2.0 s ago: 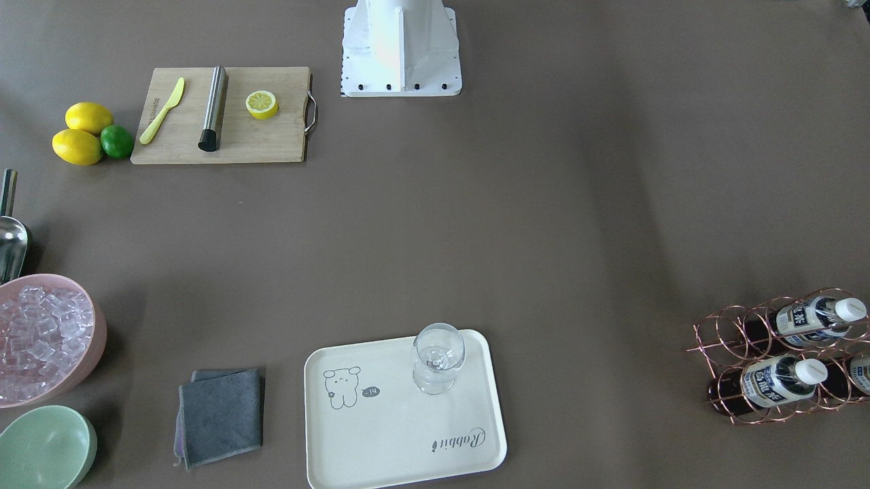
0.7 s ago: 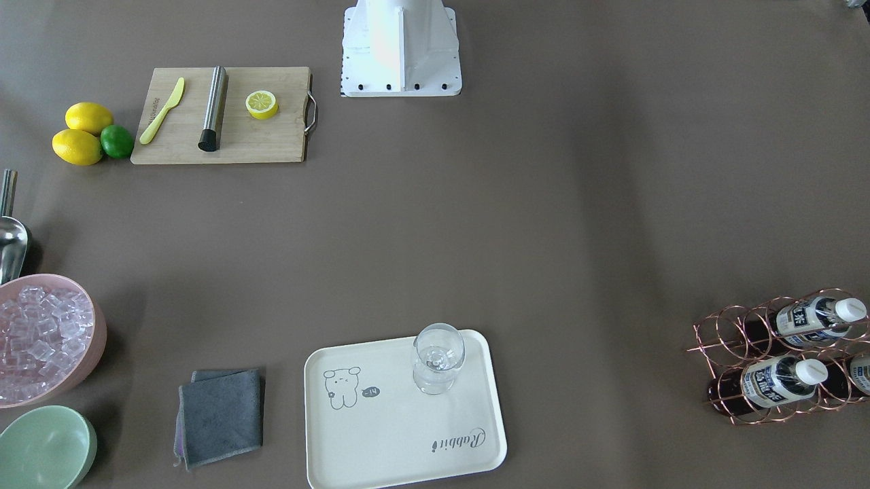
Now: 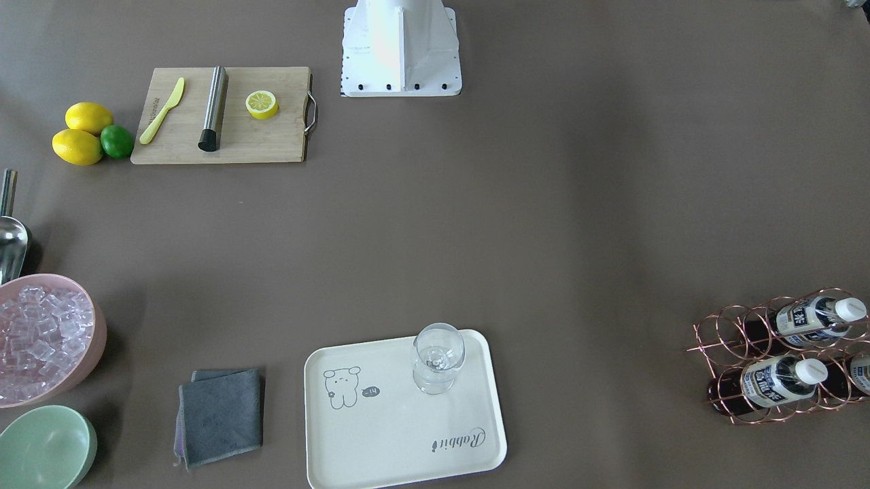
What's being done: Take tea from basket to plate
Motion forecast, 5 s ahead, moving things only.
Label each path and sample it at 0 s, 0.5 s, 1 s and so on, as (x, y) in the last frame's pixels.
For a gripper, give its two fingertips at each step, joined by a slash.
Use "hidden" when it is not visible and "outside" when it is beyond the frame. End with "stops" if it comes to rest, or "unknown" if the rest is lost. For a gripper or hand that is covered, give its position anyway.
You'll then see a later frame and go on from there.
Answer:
copper wire basket: (791, 357) (791, 357) (791, 357) (791, 357) (791, 357) (791, 357) (791, 357) (791, 357) (795, 353) (802, 346) (806, 336)
tea bottle with white cap: (765, 384) (765, 384) (765, 384) (765, 384) (765, 384) (765, 384) (765, 384) (765, 384) (775, 387) (794, 391) (807, 389)
tea bottle with white cap: (802, 323) (802, 323) (802, 323) (802, 323) (802, 323) (802, 323) (802, 323) (802, 323) (805, 319) (809, 311) (813, 301)
tea bottle with white cap: (859, 376) (859, 376) (859, 376) (859, 376) (859, 376) (859, 376) (859, 376) (859, 376) (860, 368) (861, 354) (862, 341)

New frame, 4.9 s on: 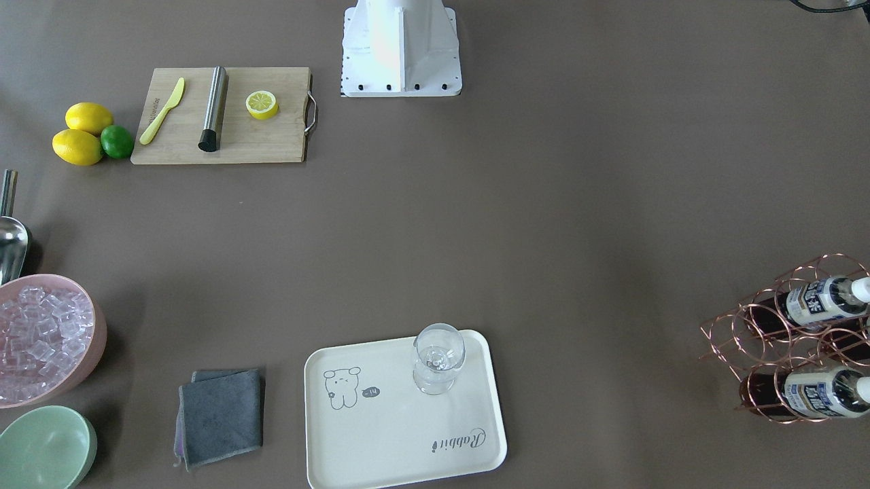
copper wire basket: (807, 340) (799, 318) (782, 297) (749, 275) (670, 230) (592, 197) (517, 179) (465, 174) (413, 170) stops
tea bottle with white cap: (809, 394) (794, 365) (771, 338) (731, 313) (645, 263) (561, 227) (482, 210) (424, 203) (367, 196) stops
tea bottle with white cap: (813, 304) (815, 281) (802, 258) (766, 232) (684, 186) (601, 152) (521, 136) (470, 140) (420, 143) stops
tea bottle with white cap: (862, 342) (864, 333) (859, 320) (840, 298) (758, 246) (674, 204) (591, 179) (532, 186) (474, 193) (472, 190) (470, 187)
robot's left gripper: outside outside outside outside/(862, 147) (737, 117)/(722, 103) (599, 90)/(587, 76) (515, 95)/(506, 81) (453, 99)/(448, 85) (436, 99)/(432, 85) (411, 93)/(407, 80) (403, 103)/(400, 89)

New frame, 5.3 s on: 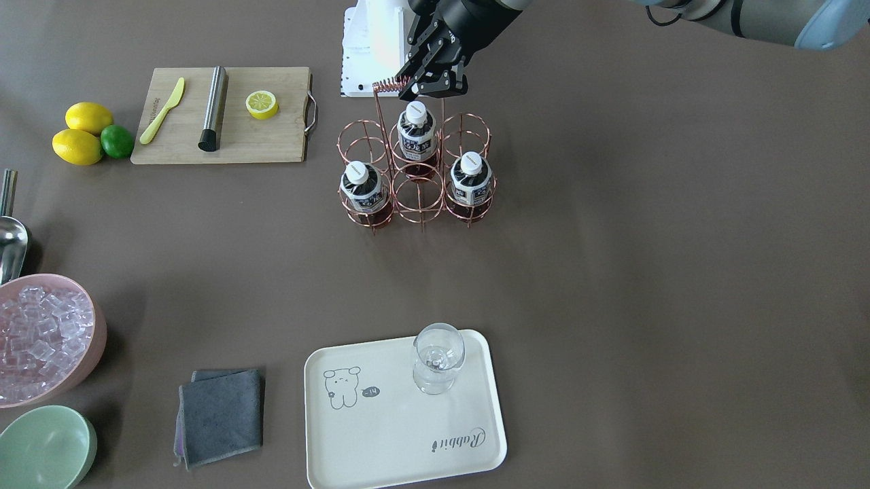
copper wire basket: (415, 166) (403, 174) (391, 182) (383, 187) (383, 187) (384, 186) (390, 179) (401, 163) (399, 169) (398, 174) (397, 177)
tea bottle with white cap: (363, 192) (352, 192) (340, 192) (333, 192) (332, 192) (333, 191) (339, 188) (350, 186) (348, 190) (347, 194) (347, 198)
tea bottle with white cap: (416, 139) (407, 145) (398, 152) (391, 156) (391, 156) (392, 155) (396, 150) (405, 136) (404, 140) stops
tea bottle with white cap: (469, 185) (457, 191) (444, 197) (436, 201) (436, 201) (438, 200) (445, 192) (454, 179) (451, 189) stops
robot's right gripper: outside outside outside outside (10, 199)/outside (108, 186)/(54, 165) (193, 167)/(142, 149) (269, 176)/(221, 155) (315, 177)/(267, 156) (341, 179)/(293, 158) (366, 192)/(320, 172)

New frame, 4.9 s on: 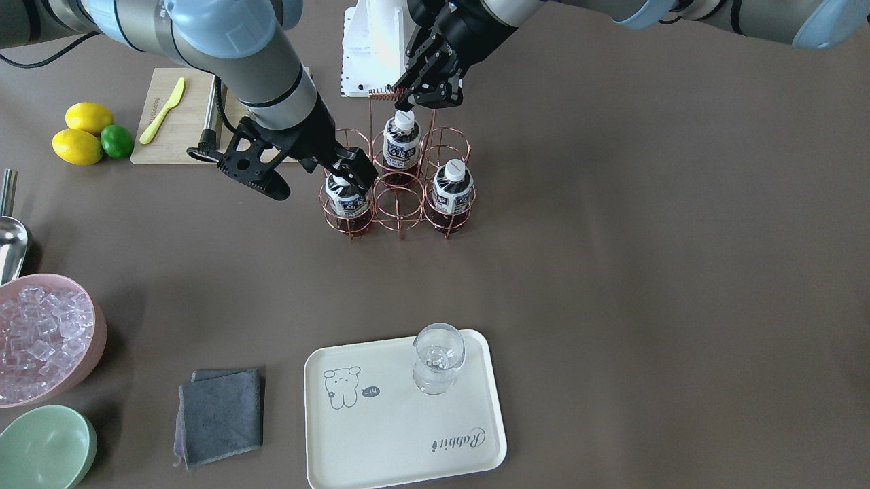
copper wire basket: (397, 177) (397, 177) (396, 179) (393, 184) (390, 186) (383, 183) (387, 183) (447, 206) (508, 229) (575, 257) (669, 302)
tea bottle with white cap: (347, 198) (347, 198) (343, 198) (332, 196) (322, 213) (315, 282) (311, 343) (316, 358) (322, 373) (326, 384) (325, 382)
tea bottle with white cap: (400, 145) (400, 145) (398, 147) (394, 151) (391, 153) (388, 152) (395, 153) (454, 172) (513, 190) (578, 214) (667, 258)
tea bottle with white cap: (451, 193) (451, 193) (452, 193) (452, 192) (451, 193) (443, 199) (447, 206) (516, 222) (586, 238) (660, 258) (750, 296)
robot's left gripper: (398, 113)/(396, 100) (398, 113)/(396, 100) (398, 113)/(396, 100) (398, 113)/(396, 100) (398, 113)/(396, 100) (397, 108)/(394, 95) (407, 102)/(404, 89) (472, 105)/(467, 90) (573, 134)/(564, 118) (686, 162)/(671, 146) (832, 223)/(811, 207)
robot's right gripper: (364, 191)/(318, 171) (363, 184)/(330, 170) (342, 179)/(324, 171) (322, 170)/(304, 161) (300, 165)/(281, 157) (308, 224)/(286, 215) (296, 328)/(273, 319) (311, 360)/(288, 352) (329, 368)/(307, 361) (350, 362)/(298, 347) (262, 301)/(197, 286)

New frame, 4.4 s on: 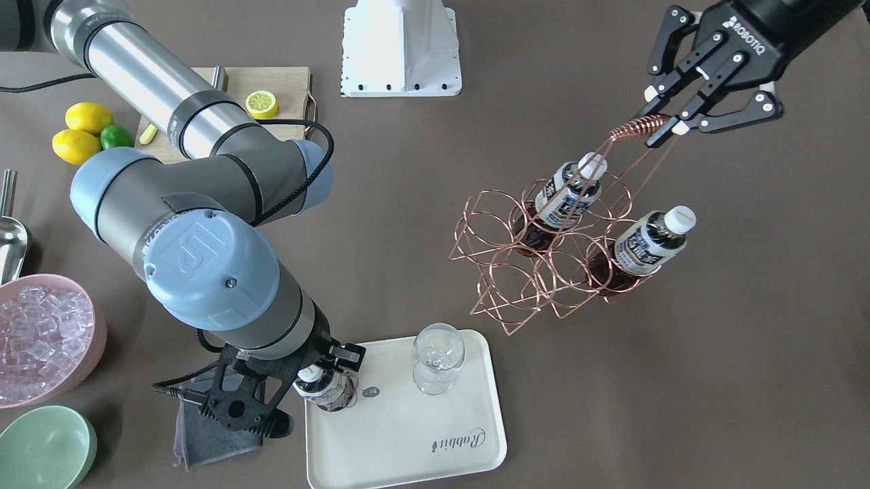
copper wire basket: (555, 247) (648, 292) (742, 337) (755, 349) (764, 362) (774, 375) (772, 374) (768, 374) stops
tea bottle with white cap: (559, 204) (647, 248) (736, 293) (757, 307) (771, 322) (784, 338) (781, 339) (775, 339) (769, 337) stops
tea bottle with white cap: (640, 250) (730, 288) (820, 325) (835, 346) (842, 373) (849, 401) (843, 401) (838, 396) (832, 390) stops
robot's left gripper: (659, 155)/(645, 140) (804, 208)/(785, 192) outside outside outside outside outside outside outside outside outside
robot's right gripper: (346, 364)/(304, 352) (299, 324)/(233, 308) (118, 214)/(55, 207) outside outside outside outside outside outside stops

